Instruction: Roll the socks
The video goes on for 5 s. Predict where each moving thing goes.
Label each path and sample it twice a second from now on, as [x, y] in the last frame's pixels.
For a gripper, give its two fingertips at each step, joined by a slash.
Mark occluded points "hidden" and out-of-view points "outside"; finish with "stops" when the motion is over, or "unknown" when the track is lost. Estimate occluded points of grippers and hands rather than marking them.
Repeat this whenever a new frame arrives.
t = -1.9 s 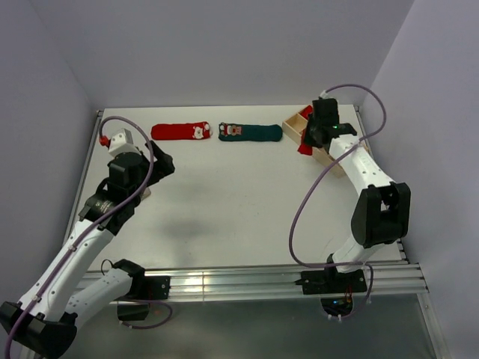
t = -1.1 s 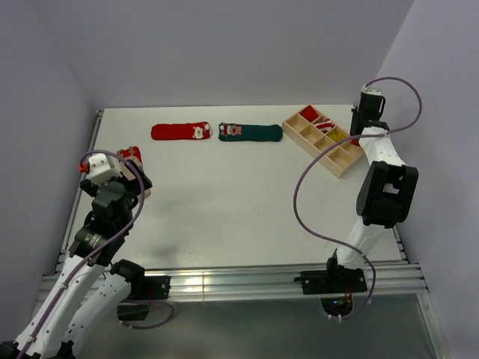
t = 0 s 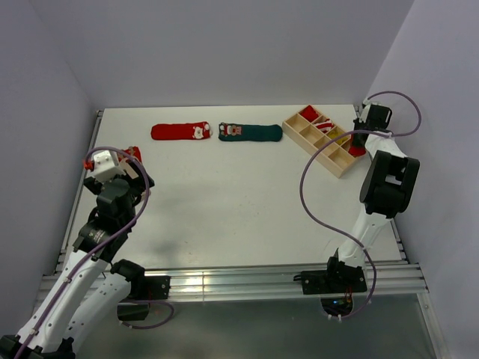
robot's left gripper: [113, 178]/[141, 166] [113, 178]/[141, 166] [113, 178]/[141, 166] [113, 178]/[141, 166] [113, 178]/[141, 166] [112, 178]/[140, 166] [110, 177]/[138, 165] [109, 177]/[137, 165] [109, 178]/[137, 166] [112, 178]/[140, 167] [135, 171]/[163, 163]
robot's right gripper: [355, 143]/[358, 143] [352, 140]/[355, 140] [354, 147]/[357, 147] [359, 149]/[362, 149] [359, 151]/[362, 151] [359, 153]/[362, 154] [358, 157]/[361, 158] [352, 156]/[363, 160] [359, 148]/[371, 153] [352, 115]/[367, 123] [318, 136]/[335, 142]

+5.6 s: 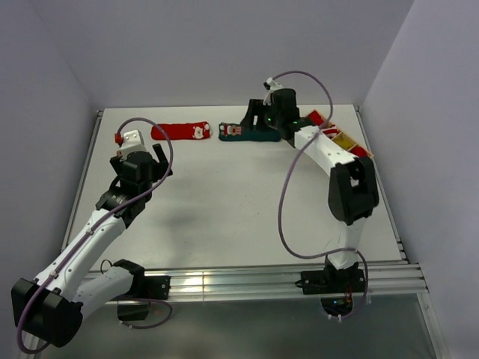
green reindeer sock: [251, 132] [253, 151] [255, 173] [257, 195] [257, 193] [254, 189] [252, 188] [248, 186] [239, 180] stops
robot's right gripper: [242, 124]/[256, 124] [229, 130]/[242, 131] [232, 143]/[244, 147] [250, 195]/[265, 191] [259, 180]/[273, 180] [234, 170]/[246, 165] [246, 182]/[253, 179] [235, 187]/[241, 185] [224, 182]/[233, 177] [233, 202]/[241, 193] [225, 215]/[231, 206]

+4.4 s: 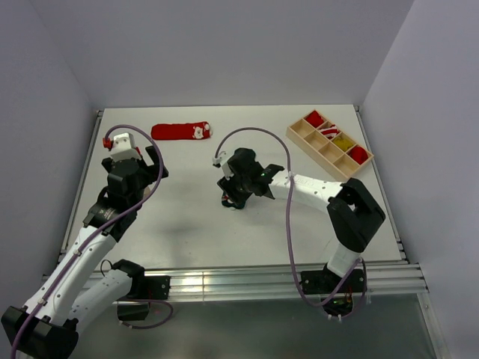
robot's left gripper: [132, 165]/[160, 158] [133, 165]/[160, 158] [133, 165]/[160, 158] [132, 165]/[160, 158] [132, 165]/[160, 158] [135, 166]/[162, 159] [156, 175]/[180, 169] [179, 200]/[196, 192] [187, 207]/[199, 200] [192, 208]/[203, 202] [196, 205]/[205, 200]
robot's right gripper: [231, 199]/[239, 191] [228, 214]/[234, 205] [221, 213]/[228, 204] [221, 217]/[226, 207] [223, 213]/[226, 208] [224, 210]/[224, 210] [215, 209]/[215, 209] stops

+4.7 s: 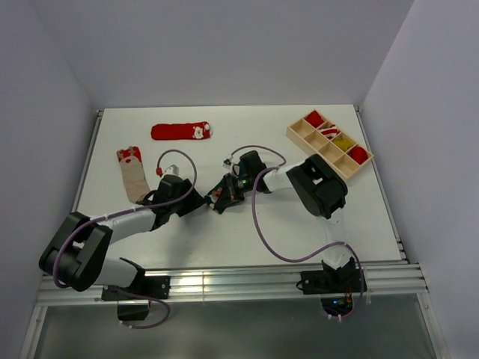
robot's left gripper: [194, 206]/[205, 201] [198, 204]/[205, 200] [201, 202]/[205, 199] [203, 197]/[206, 195] [207, 196]/[210, 195] [210, 195]/[211, 194] stops
robot's right gripper: [215, 208]/[215, 208] [215, 208]/[215, 208] [215, 207]/[215, 207] [214, 207]/[214, 207] [214, 207]/[214, 207] [215, 207]/[215, 207] [220, 204]/[223, 203] [212, 204]/[213, 204] [221, 207]/[221, 207] [224, 204]/[225, 204] [218, 205]/[222, 201]

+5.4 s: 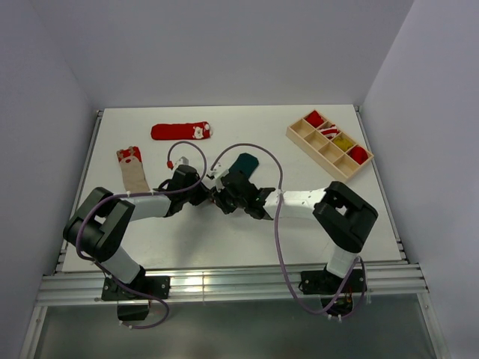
robot's left gripper: [212, 194]/[212, 194] [212, 194]/[212, 194] [212, 194]/[213, 194] [212, 194]/[212, 194] [212, 194]/[212, 194] [201, 198]/[210, 192] [198, 204]/[208, 196] [204, 201]/[209, 197] [208, 202]/[209, 201] stops
robot's right gripper: [217, 204]/[221, 200] [219, 206]/[223, 202] [220, 207]/[223, 203] [219, 207]/[224, 203] [222, 205]/[224, 203] [221, 205]/[221, 205] [217, 210]/[217, 210] [217, 211]/[217, 211] [218, 209]/[221, 209] [219, 205]/[225, 200] [215, 215]/[221, 208]

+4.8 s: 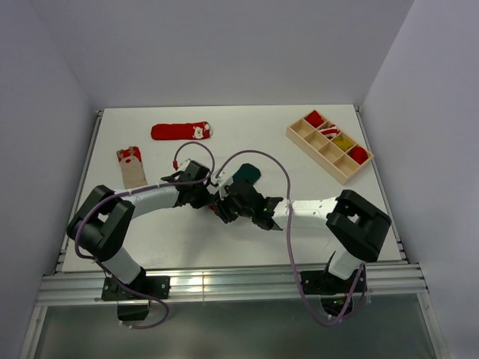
robot's left gripper: [209, 202]/[210, 201] [209, 202]/[210, 202] [208, 202]/[210, 201] [196, 202]/[209, 191] [200, 208]/[212, 197] [207, 204]/[211, 201] [212, 201]/[213, 200] stops
robot's right gripper: [215, 212]/[221, 205] [217, 217]/[222, 210] [219, 211]/[219, 211] [220, 210]/[220, 210] [220, 211]/[220, 211] [220, 211]/[220, 211] [223, 209]/[227, 209] [223, 208]/[229, 204] [217, 206]/[224, 201] [219, 210]/[226, 204] [224, 210]/[231, 204]

